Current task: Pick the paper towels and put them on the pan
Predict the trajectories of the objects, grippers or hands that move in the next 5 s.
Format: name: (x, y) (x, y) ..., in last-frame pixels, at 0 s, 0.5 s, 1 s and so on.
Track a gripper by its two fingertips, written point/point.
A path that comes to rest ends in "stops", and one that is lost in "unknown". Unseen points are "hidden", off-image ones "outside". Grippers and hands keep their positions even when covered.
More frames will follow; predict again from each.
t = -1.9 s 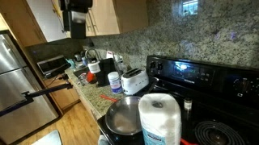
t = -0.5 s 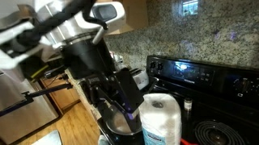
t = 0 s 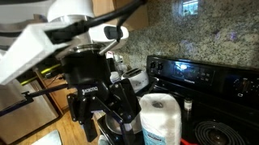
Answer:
gripper: (131, 140)/(96, 138) (126, 135)/(96, 128) (129, 139)/(99, 131) outside outside outside/(133, 138) (148, 134)/(135, 123) (141, 132)/(128, 123) (142, 128)/(129, 120) (145, 110)/(133, 103) (138, 121)/(128, 112)

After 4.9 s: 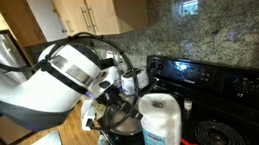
wrapped paper towel roll: (161, 125) (161, 125) (161, 125) (162, 125) (166, 123) (168, 120) (167, 118) (168, 117) (168, 117) (167, 117) (165, 118)
gripper: (141, 116)/(130, 108) (138, 121)/(128, 112) (145, 118)/(134, 108) (145, 127)/(135, 116) (158, 121)/(147, 111) (159, 115)/(148, 106) (159, 110)/(150, 104) (158, 106)/(153, 103) (155, 103)/(153, 102) (155, 103)/(154, 103) (152, 106)/(152, 105)

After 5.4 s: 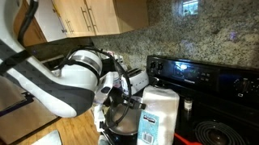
wrapped paper towel roll: (158, 122) (157, 131) (176, 142) (184, 143) (183, 143) (183, 143) (183, 143) (184, 143) (186, 143) (189, 143) (188, 143)
gripper: (144, 107)/(144, 107) (136, 101)/(136, 100) (133, 94)/(132, 94) (137, 100)/(134, 98) (151, 113)/(141, 109) (162, 120)/(150, 116) (163, 120)/(151, 115) (173, 132)/(160, 125) outside/(173, 137) outside/(181, 142) outside/(187, 143)

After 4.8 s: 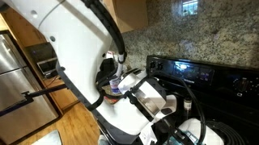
wrapped paper towel roll: (191, 143) (184, 142) (180, 140) (176, 139) (173, 139) (171, 138) (175, 139) (175, 139) stops
gripper: outside/(185, 143) outside/(187, 143) (184, 142)/(176, 137) (178, 140)/(164, 132) (175, 138)/(161, 131) (162, 136)/(149, 130) outside/(145, 139) outside/(148, 141) outside/(151, 138) (165, 131)/(152, 123) (166, 121)/(154, 115)

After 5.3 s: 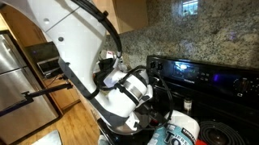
wrapped paper towel roll: (173, 139) (173, 139) (173, 139) (173, 138) (173, 138) (174, 139) (174, 139) (170, 137) (164, 134) (159, 132) (150, 129)
gripper: (166, 125)/(154, 118) (170, 125)/(157, 118) (171, 118)/(158, 112) (174, 124)/(160, 117) (176, 131)/(163, 122) (176, 130)/(166, 124) (174, 128)/(168, 123) (172, 126)/(167, 123) (162, 120)/(161, 120) (154, 117)/(154, 117) (146, 112)/(146, 112)

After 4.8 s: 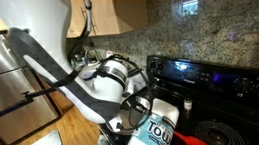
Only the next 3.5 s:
wrapped paper towel roll: (153, 129) (146, 128) (144, 129) (138, 123) (132, 111) (136, 113) (133, 108) (130, 106)
gripper: (150, 114)/(150, 114) (141, 113)/(141, 113) (139, 114)/(139, 114) (135, 109)/(135, 108) (122, 87)/(122, 87) (123, 58)/(123, 58) (118, 40)/(118, 40) (121, 47)/(117, 47)

